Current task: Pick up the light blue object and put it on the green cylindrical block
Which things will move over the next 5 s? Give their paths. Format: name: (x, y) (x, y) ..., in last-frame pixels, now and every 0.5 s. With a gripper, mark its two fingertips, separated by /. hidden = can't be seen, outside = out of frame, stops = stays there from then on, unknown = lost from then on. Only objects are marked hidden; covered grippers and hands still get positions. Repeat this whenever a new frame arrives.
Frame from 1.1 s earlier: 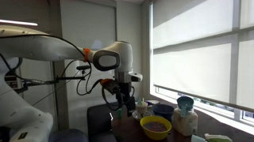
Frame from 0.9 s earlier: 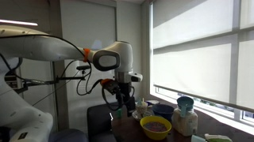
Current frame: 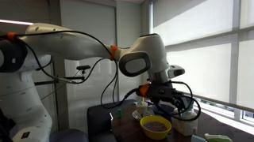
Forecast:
light blue carton: (198, 140) (198, 140) (198, 140) (198, 140) hidden hidden hidden hidden (158, 94) (138, 90) (124, 88)
gripper: (181, 114)/(161, 110) (215, 139)/(189, 131) (220, 137)/(195, 128) (211, 136)/(188, 127) (213, 138)/(190, 131) outside/(189, 138) outside/(193, 140) (193, 120)/(180, 117) (158, 85)/(149, 85) (130, 82)/(123, 83) (128, 86)/(122, 86)

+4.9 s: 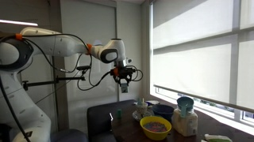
light blue carton: (124, 88) (123, 91) (119, 98) (118, 101) (118, 102) (118, 103) (118, 104) stops
gripper: (128, 85)/(121, 86) (128, 88)/(121, 89) (121, 97)/(115, 97) (121, 99)/(114, 98) (122, 100)/(115, 100) (121, 101)/(115, 101) (122, 104)/(115, 104) stops

